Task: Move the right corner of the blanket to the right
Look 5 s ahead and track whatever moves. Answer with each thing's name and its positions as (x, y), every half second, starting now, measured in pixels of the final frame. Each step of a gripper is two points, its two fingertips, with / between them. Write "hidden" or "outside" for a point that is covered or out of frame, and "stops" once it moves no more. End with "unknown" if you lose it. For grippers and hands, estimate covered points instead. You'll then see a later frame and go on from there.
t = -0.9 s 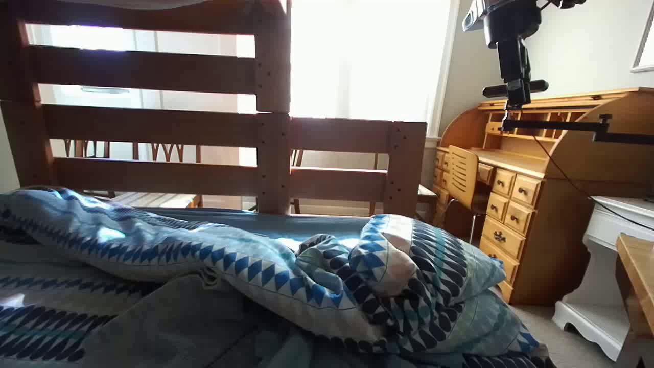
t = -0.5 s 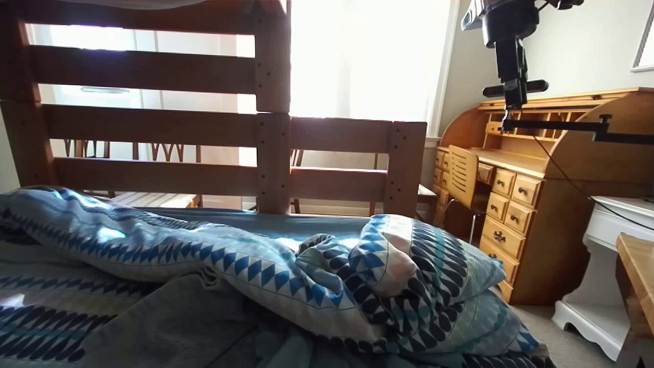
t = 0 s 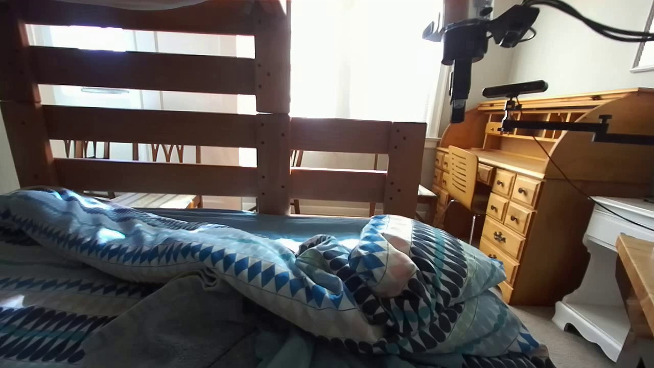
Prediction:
gripper: (457, 123)/(458, 122) (401, 151)/(411, 151) (386, 183)/(404, 178) (402, 201)/(421, 186) (393, 200)/(409, 181) (374, 206)/(388, 194) (371, 218)/(383, 211) (379, 229)/(392, 224) (391, 236)/(398, 232) (398, 224)/(399, 223) (385, 182)/(386, 181)

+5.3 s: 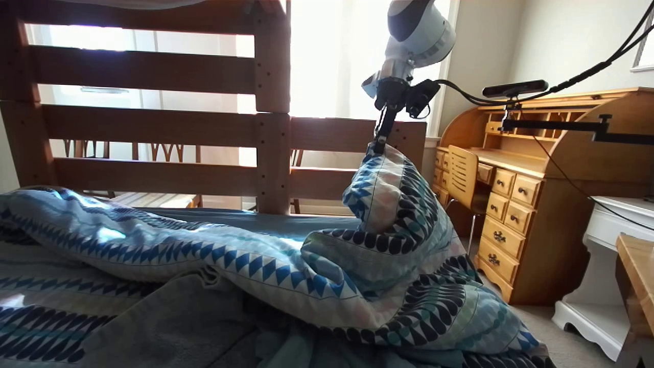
blue patterned blanket: (269, 272) (269, 271) (269, 270) (271, 267) (272, 266) (274, 265) (277, 265) (281, 265) (277, 271) stops
gripper: (380, 156)/(380, 155) (378, 156)/(379, 155) (370, 150)/(370, 149) (374, 153)/(373, 153) (381, 154)/(380, 154) (382, 157)/(381, 157) (402, 161)/(400, 161) (419, 166)/(418, 166) (423, 167)/(417, 167) (422, 157)/(404, 156) (421, 148)/(399, 148)

